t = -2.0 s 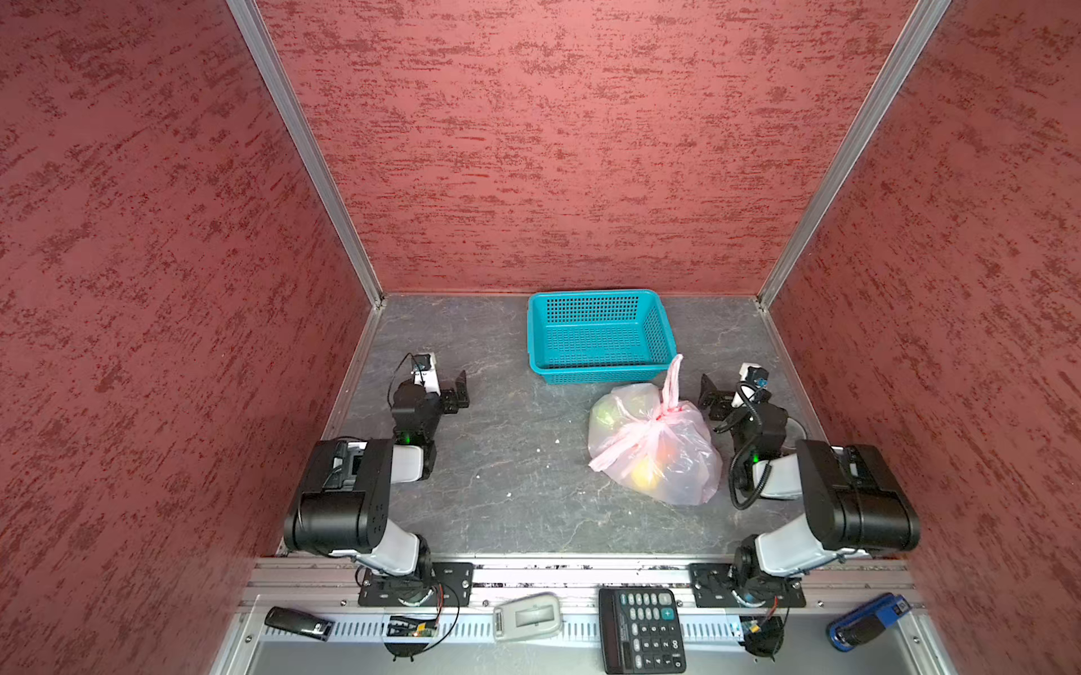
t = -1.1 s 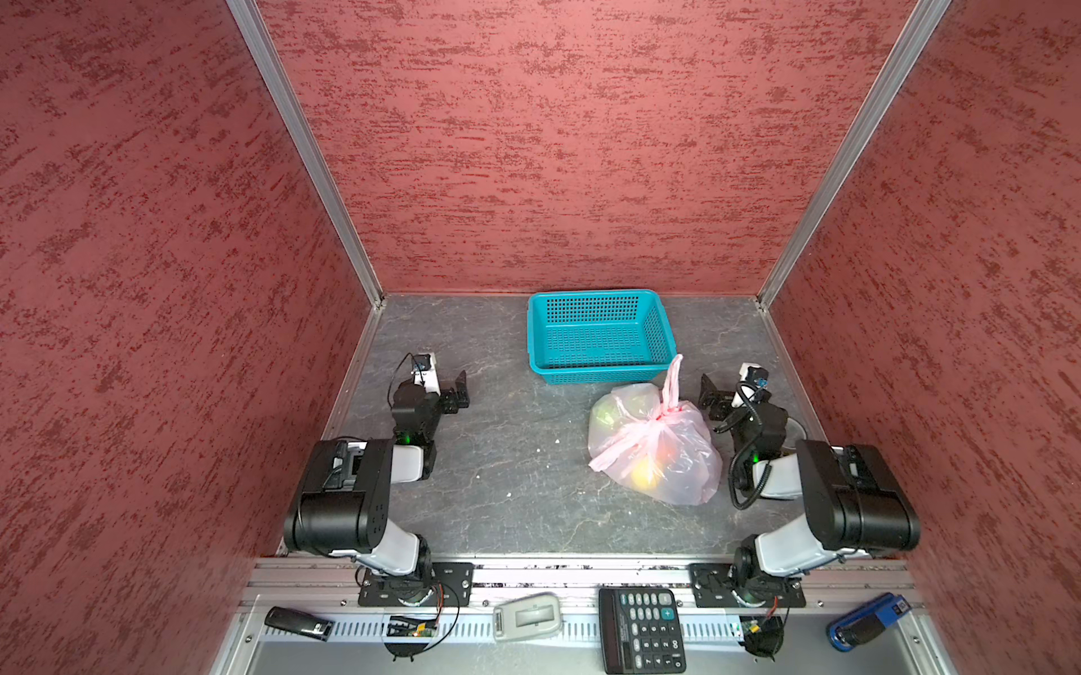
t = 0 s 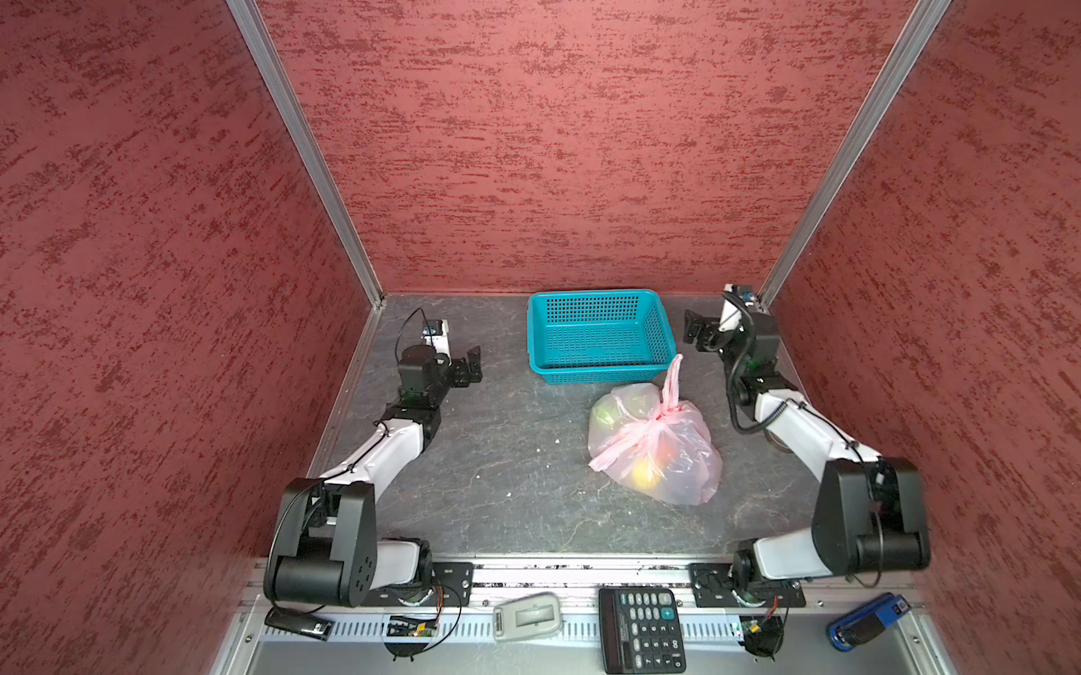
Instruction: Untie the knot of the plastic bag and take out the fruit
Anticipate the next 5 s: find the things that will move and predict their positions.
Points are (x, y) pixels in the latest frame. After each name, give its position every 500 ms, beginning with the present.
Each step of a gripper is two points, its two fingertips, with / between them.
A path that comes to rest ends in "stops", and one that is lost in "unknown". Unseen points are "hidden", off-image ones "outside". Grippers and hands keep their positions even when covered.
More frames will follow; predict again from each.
teal plastic basket: (600, 334) (600, 334) (613, 334) (623, 334) (623, 334) (623, 334) (628, 331) (669, 329) (713, 327) (737, 332) (738, 334)
robot's left gripper: (439, 350)/(478, 349) (473, 357)/(510, 357) stops
robot's right gripper: (686, 312)/(726, 314) (659, 316)/(695, 321) (682, 337)/(719, 347) (643, 314)/(680, 303) (589, 364)/(611, 338) (592, 377)/(611, 355) (603, 367)/(614, 355) (629, 351)/(639, 345) (661, 338)/(671, 334) (681, 332)/(690, 330) (682, 328)/(690, 326)

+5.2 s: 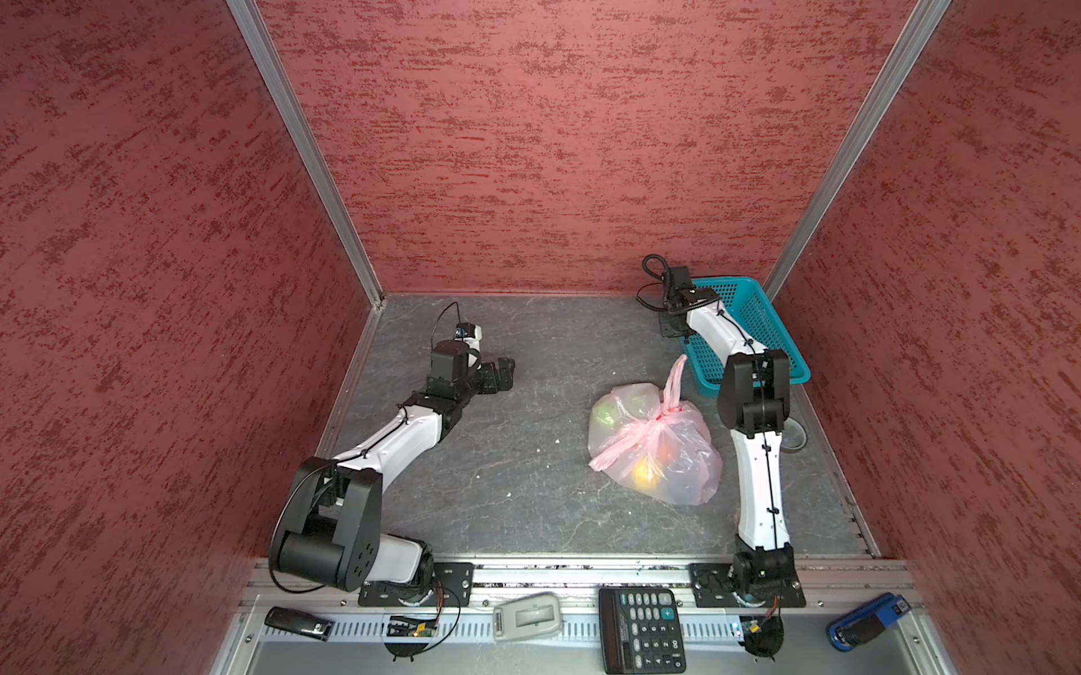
pink plastic bag of fruit: (654, 440) (654, 440) (654, 440) (652, 440) (647, 437) (604, 413) (588, 408) stops
robot's left gripper: (477, 365)/(514, 363) (484, 366)/(521, 366) (564, 351)/(591, 363) (612, 384)/(630, 393) (610, 398)/(611, 399) (544, 394)/(545, 394) (537, 392)/(560, 395) (549, 400)/(569, 411) (554, 411)/(560, 415) (559, 401)/(559, 401) (558, 397)/(559, 398)
robot's right gripper: (678, 328)/(686, 327) (660, 325)/(683, 322) (676, 342)/(715, 343) (697, 384)/(741, 395) (694, 397)/(737, 411) (655, 385)/(692, 392) (612, 380)/(644, 369) (610, 377)/(642, 363) (605, 378)/(636, 365) (587, 389)/(612, 370) (592, 378)/(593, 378)

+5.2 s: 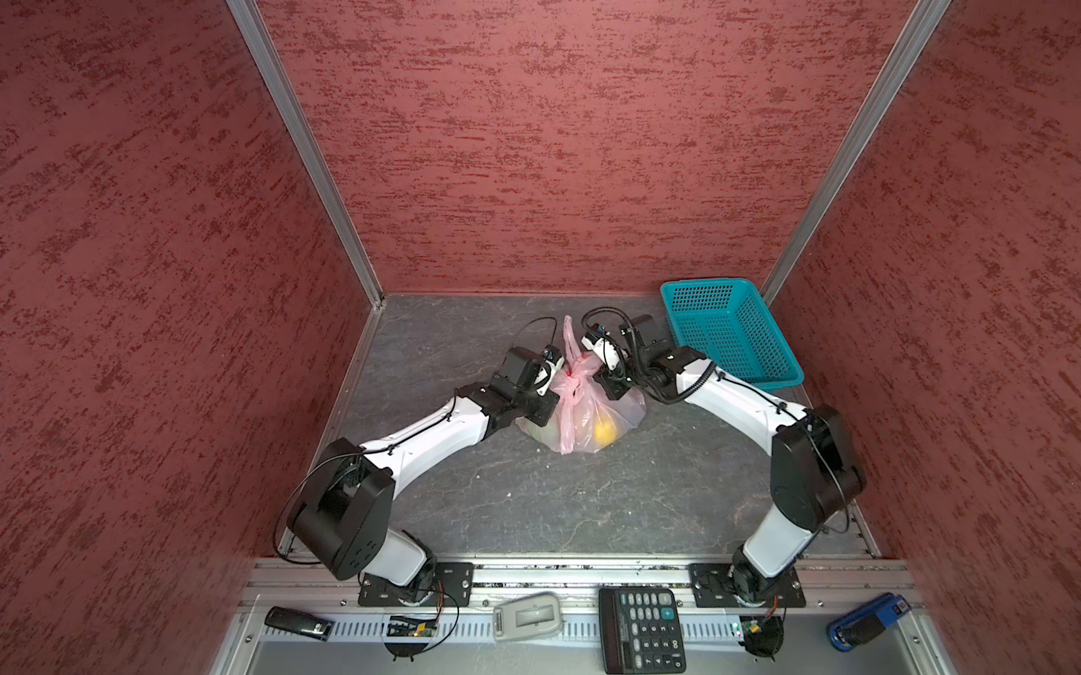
robot's left gripper: (549, 397)/(550, 398) (519, 395)/(520, 395) (510, 397)/(511, 397) (521, 389)/(522, 389) (520, 386)/(521, 386) (499, 377)/(529, 382) (542, 342)/(578, 355) (534, 344)/(572, 354) (494, 349)/(525, 353) (510, 354)/(548, 362) (516, 337)/(557, 348)
robot's right gripper: (596, 377)/(597, 377) (645, 387)/(646, 387) (663, 391)/(668, 392) (629, 361)/(658, 352) (609, 374)/(633, 362) (617, 356)/(618, 355) (608, 347)/(609, 346) (610, 351)/(611, 351) (627, 353)/(628, 353) stops

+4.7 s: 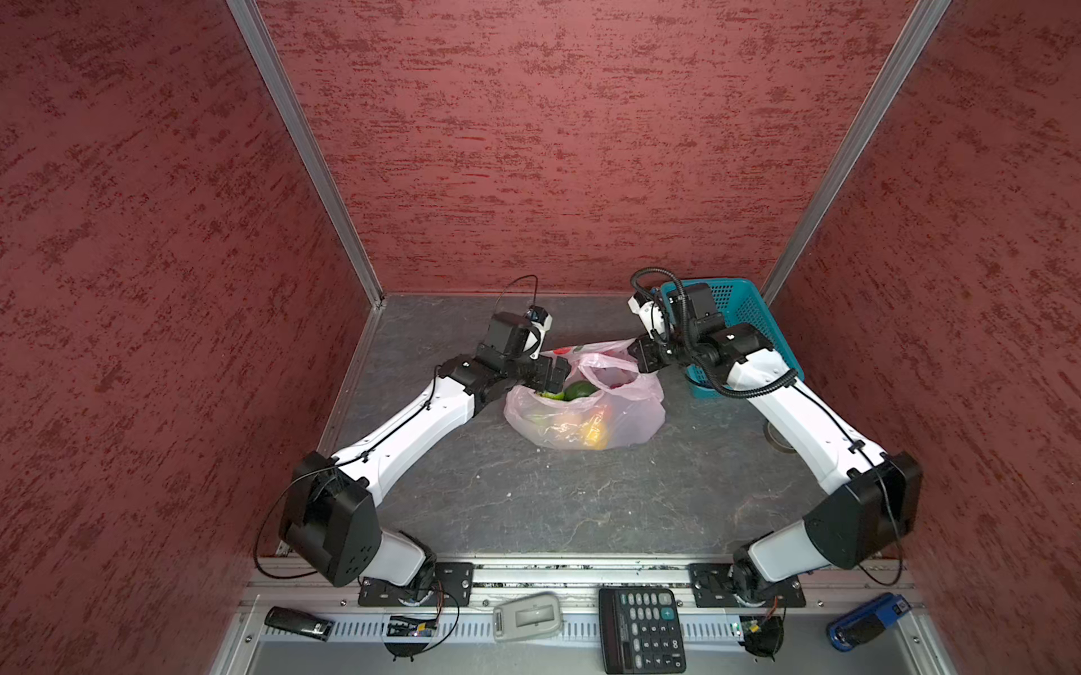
robot's left gripper: (530, 356)/(568, 368) (497, 338)/(534, 345) (511, 348)/(517, 349) (525, 338)/(525, 339) (532, 345)/(533, 345) (507, 357)/(528, 363) (499, 348)/(539, 362) (525, 344)/(542, 352) (523, 350)/(524, 350) (529, 356)/(530, 356) (534, 357)/(535, 357)
robot's right gripper: (630, 350)/(631, 350) (630, 355)/(631, 355) (634, 363)/(647, 359) (619, 341)/(653, 322) (574, 356)/(600, 328) (581, 330)/(582, 329) (578, 326)/(579, 325) (573, 332)/(574, 331) (576, 336)/(579, 332) (579, 339)/(608, 317) (568, 365)/(587, 356)

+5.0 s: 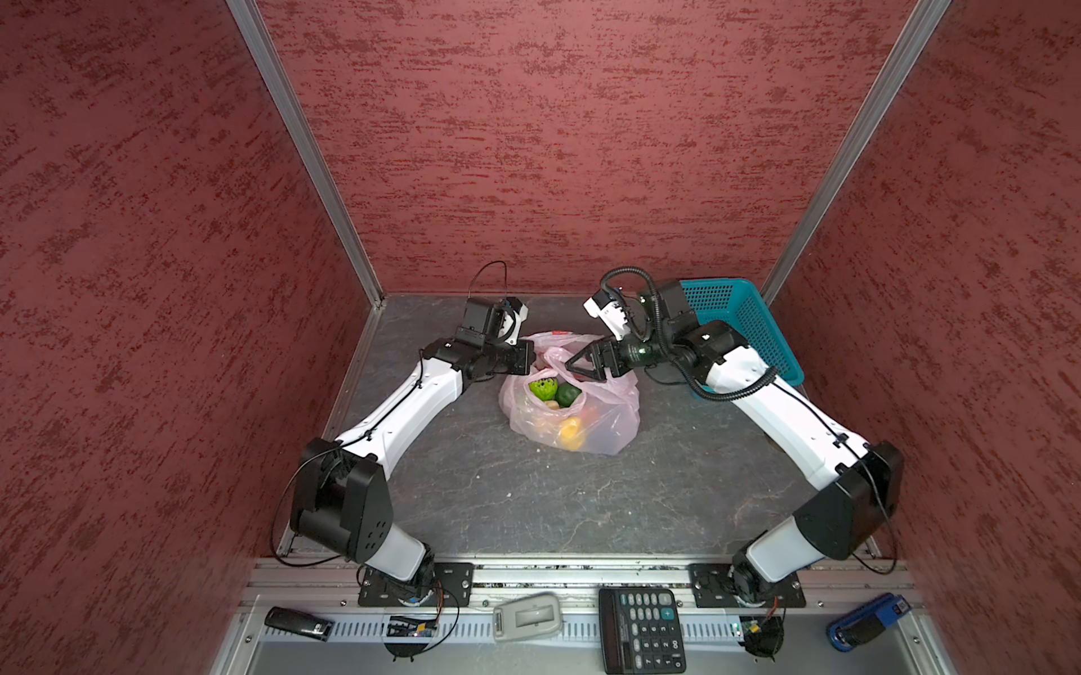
robot's left gripper: (534, 357)/(535, 357) (529, 363)/(530, 363) (526, 365)/(527, 365) (530, 361)/(531, 361) (532, 362)/(533, 362) (535, 356)/(536, 356) (536, 359)/(537, 359) (535, 368)/(535, 368) (544, 362)/(545, 362) (543, 362)/(544, 362) (522, 377)/(552, 379)
robot's right gripper: (568, 365)/(587, 356) (585, 405)/(603, 401) (605, 404)/(635, 398) (588, 389)/(622, 383) (581, 395)/(616, 381) (564, 382)/(593, 364) (547, 373)/(575, 364) (609, 375)/(647, 370) (587, 370)/(623, 366) (598, 376)/(637, 374) (608, 363)/(647, 360)

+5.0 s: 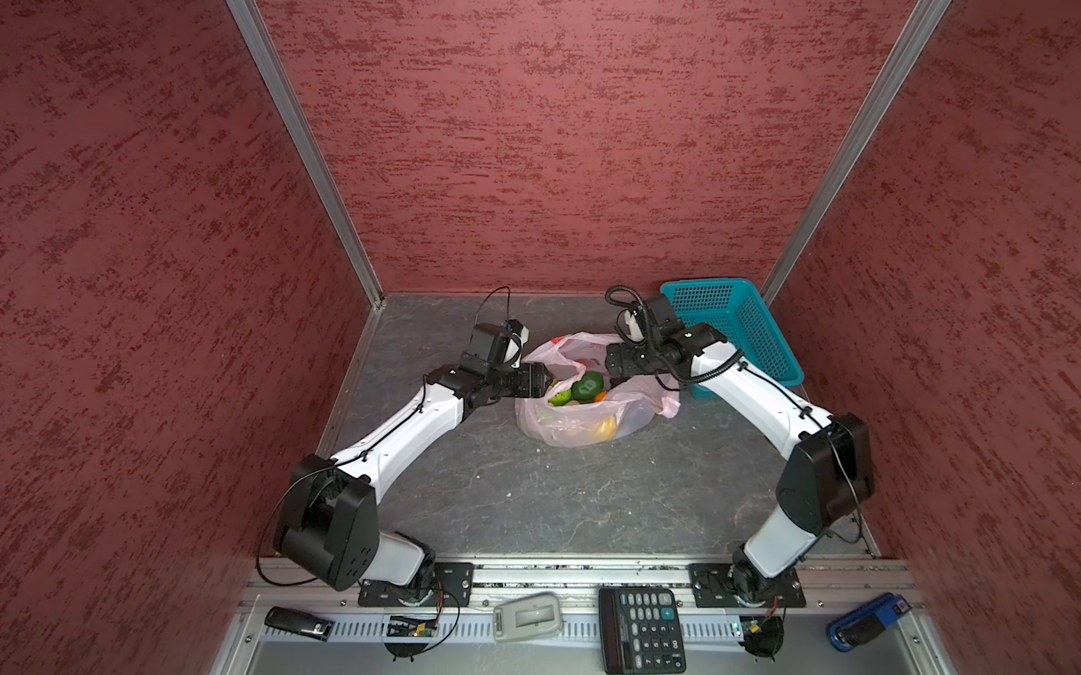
pink plastic bag of fruit: (589, 391) (589, 391) (589, 391) (586, 390) (587, 388) (586, 393) (579, 409) (574, 417) (574, 418) (570, 431) (571, 438)
robot's left gripper: (522, 377)/(552, 379) (528, 345)/(568, 349) (505, 338)/(547, 346) (488, 355)/(516, 360) (518, 361)/(519, 361) (536, 378)/(537, 378) (536, 405)/(536, 405) (536, 407)/(537, 407) (533, 405)/(534, 405) (536, 404)/(536, 404) (536, 375)/(537, 375)
robot's right gripper: (608, 363)/(647, 360) (606, 365)/(645, 362) (608, 365)/(646, 363) (612, 367)/(651, 365) (608, 370)/(645, 367) (587, 382)/(619, 378) (560, 403)/(593, 397) (535, 420)/(572, 412) (536, 443)/(571, 424) (540, 506)/(569, 467) (537, 541)/(557, 497)

